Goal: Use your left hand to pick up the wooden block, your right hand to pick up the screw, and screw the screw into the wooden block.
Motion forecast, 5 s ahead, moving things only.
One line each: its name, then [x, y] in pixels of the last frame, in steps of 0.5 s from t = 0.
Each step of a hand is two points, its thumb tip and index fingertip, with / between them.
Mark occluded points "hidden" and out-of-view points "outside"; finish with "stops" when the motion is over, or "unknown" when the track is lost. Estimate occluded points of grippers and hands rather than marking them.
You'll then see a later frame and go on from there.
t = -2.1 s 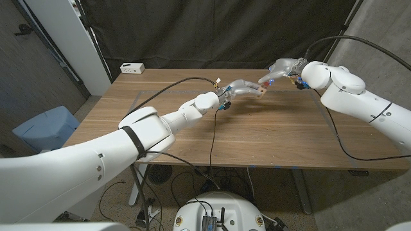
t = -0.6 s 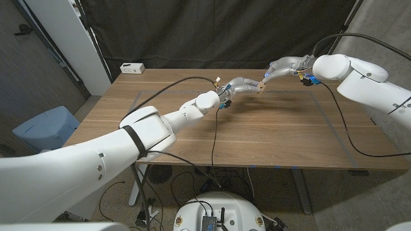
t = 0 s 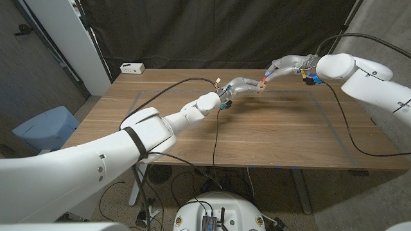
right robot hand: [266, 80]/[266, 75] [266, 81]/[265, 75] [265, 82]/[263, 75] [264, 82]/[262, 76] [265, 83]/[263, 77] [265, 83]/[264, 78] [265, 83]/[265, 79] [265, 84]/[266, 79] [265, 85]/[268, 80] [262, 83]/[270, 82] [261, 81]/[272, 83]

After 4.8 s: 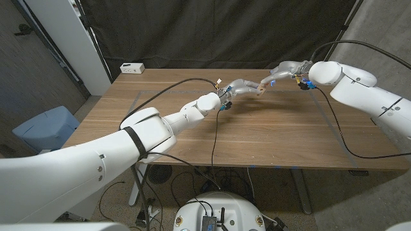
right robot hand: [261, 82]/[272, 84] [261, 80]/[272, 82] [262, 80]/[270, 76] [263, 81]/[267, 75] [266, 84]/[265, 76] [267, 86]/[265, 78] [268, 87]/[265, 79] [268, 87]/[266, 80] [268, 87]/[266, 80] [267, 88]/[268, 81] [266, 87]/[270, 82]

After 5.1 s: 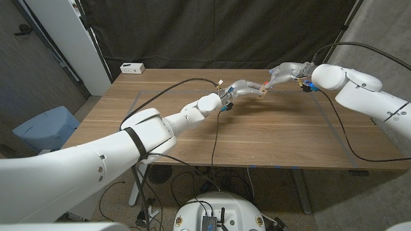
wooden block with holes: [263, 91] [263, 92] [263, 91] [263, 89] [263, 87] [262, 84] [262, 82] [261, 79] [263, 79] [264, 80] [267, 79]
red-headed screw: [266, 84] [267, 85] [267, 85] [267, 83] [266, 80] [266, 78] [265, 74] [264, 71] [265, 71] [266, 72] [269, 70]
left robot hand: [261, 92]/[263, 87] [261, 92]/[263, 87] [261, 92]/[263, 87] [260, 90]/[263, 85] [260, 88]/[263, 83] [260, 86]/[263, 81] [260, 83]/[262, 79] [259, 80]/[262, 76] [261, 80]/[263, 77] [263, 81]/[264, 78] [264, 79]/[266, 77]
right robot hand: [265, 87]/[270, 82] [262, 86]/[272, 86] [262, 84]/[272, 85] [264, 79]/[272, 82] [266, 75]/[272, 78] [269, 71]/[273, 76] [274, 69]/[276, 75] [279, 67]/[279, 74] [283, 66]/[282, 74] [285, 65]/[283, 73] [287, 64]/[283, 72]

